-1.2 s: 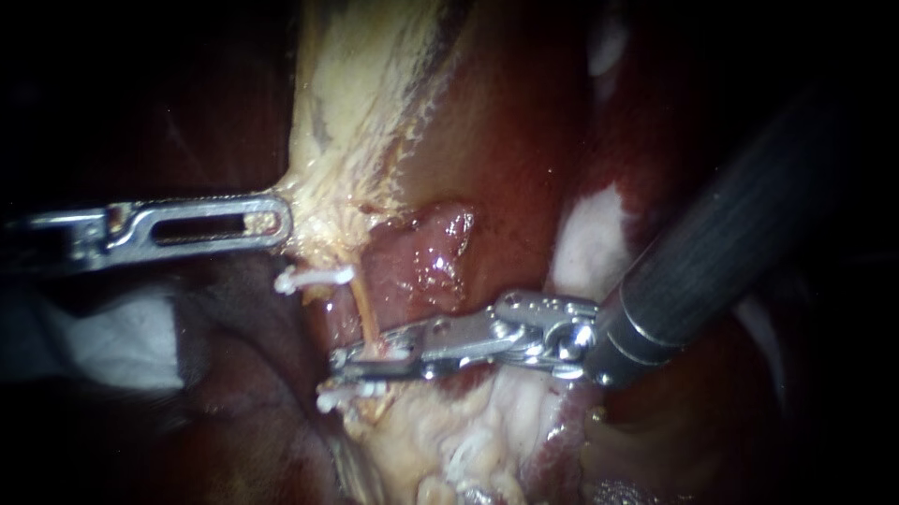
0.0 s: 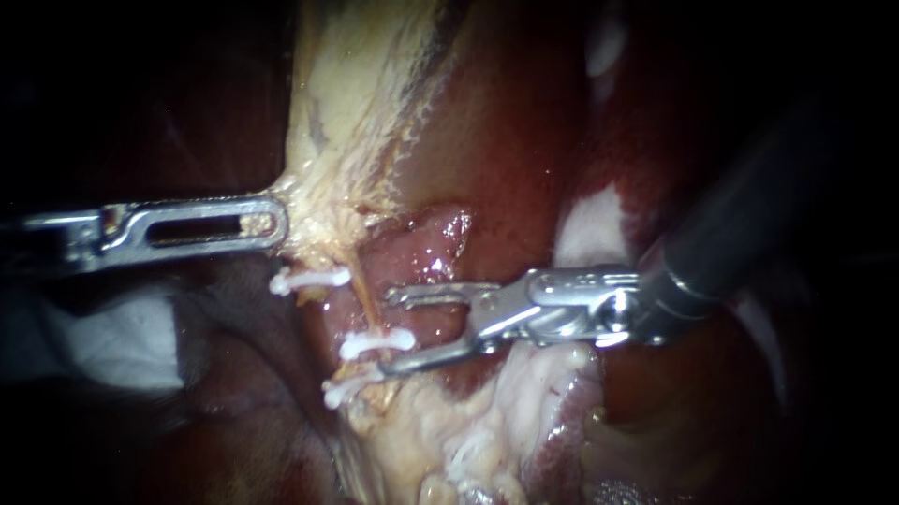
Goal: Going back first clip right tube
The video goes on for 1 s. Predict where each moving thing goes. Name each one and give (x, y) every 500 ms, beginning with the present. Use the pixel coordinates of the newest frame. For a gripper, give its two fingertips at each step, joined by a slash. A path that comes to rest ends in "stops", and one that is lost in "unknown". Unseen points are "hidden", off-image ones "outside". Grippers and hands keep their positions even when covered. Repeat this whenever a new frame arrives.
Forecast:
pale yellow gallbladder: (367, 116) (367, 116) (385, 119)
white surgical clip: (377, 341) (377, 341) (400, 340)
white surgical clip: (309, 279) (309, 279) (349, 280)
white surgical clip: (357, 383) (357, 383) (376, 380)
left gripper: (285, 223)/(282, 215) (285, 223)/(282, 215) (328, 228)/(324, 219)
right gripper: (388, 296)/(377, 372) (498, 263)/(497, 344) (538, 255)/(543, 344)

